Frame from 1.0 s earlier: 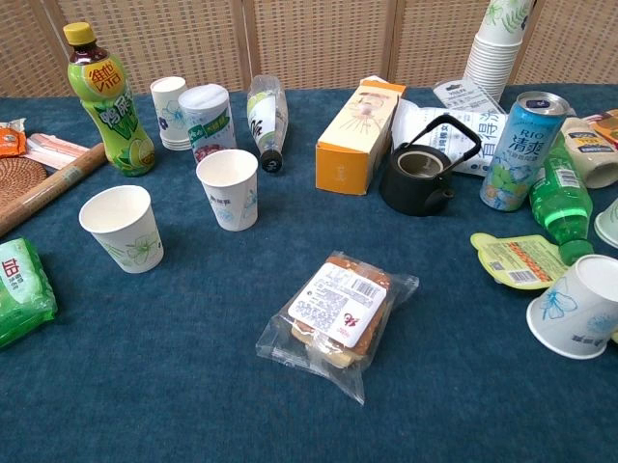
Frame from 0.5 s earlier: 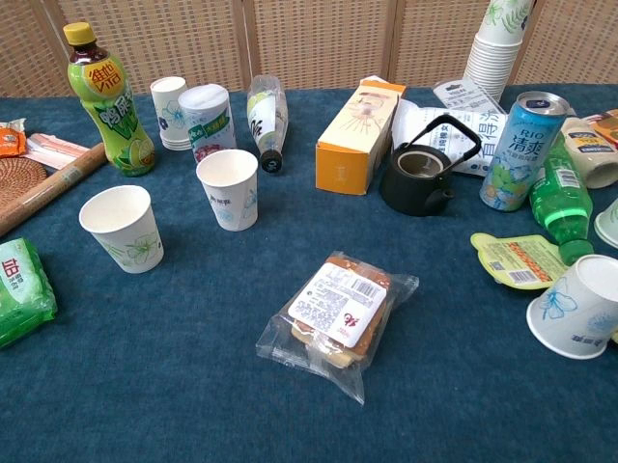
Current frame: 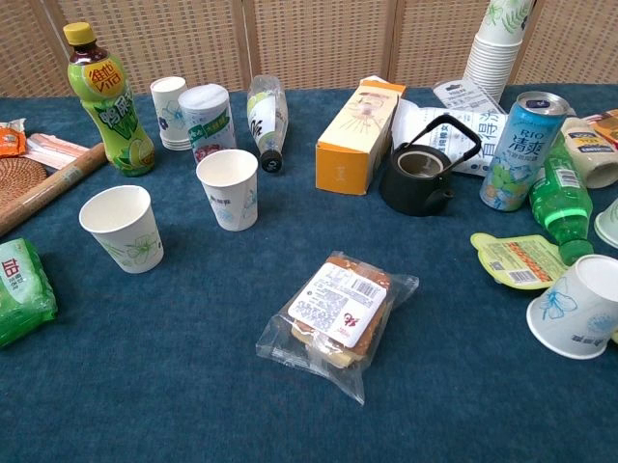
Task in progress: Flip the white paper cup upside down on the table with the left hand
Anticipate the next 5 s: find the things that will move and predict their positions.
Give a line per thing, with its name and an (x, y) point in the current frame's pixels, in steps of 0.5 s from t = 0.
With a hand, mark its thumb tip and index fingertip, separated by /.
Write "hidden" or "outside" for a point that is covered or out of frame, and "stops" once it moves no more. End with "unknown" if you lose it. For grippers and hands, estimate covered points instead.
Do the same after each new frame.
white paper cup with green and blue floral print: (123, 229) (123, 229) (123, 229) (120, 233) (150, 222) (178, 222) (154, 229) (159, 221) (155, 225) stops
left five-fingered robot hand: outside (35, 251)/(82, 159) (82, 253)/(125, 169) (107, 249)/(143, 181) (137, 233)/(163, 173) (160, 231)/(182, 176) (127, 243)/(157, 175) (101, 238)/(145, 166) (133, 254)/(178, 184) (154, 267)/(198, 201) (162, 263)/(196, 214)

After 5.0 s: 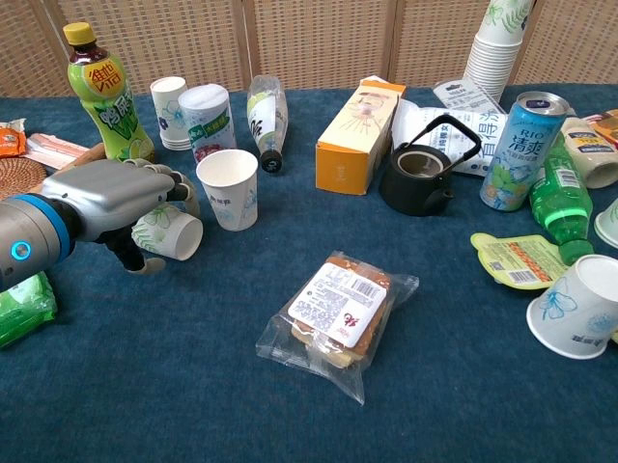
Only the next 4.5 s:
white paper cup with green and blue floral print: (155, 225) (154, 228) (162, 221) (170, 223) (177, 228) (166, 234) (158, 235) stops
left five-fingered robot hand: (162, 263)/(196, 214) (160, 260)/(187, 215) (177, 245)/(194, 194) (181, 235)/(190, 184) (187, 233)/(187, 186) (172, 243)/(176, 194) (138, 245)/(157, 192) (83, 236)/(115, 161) outside outside

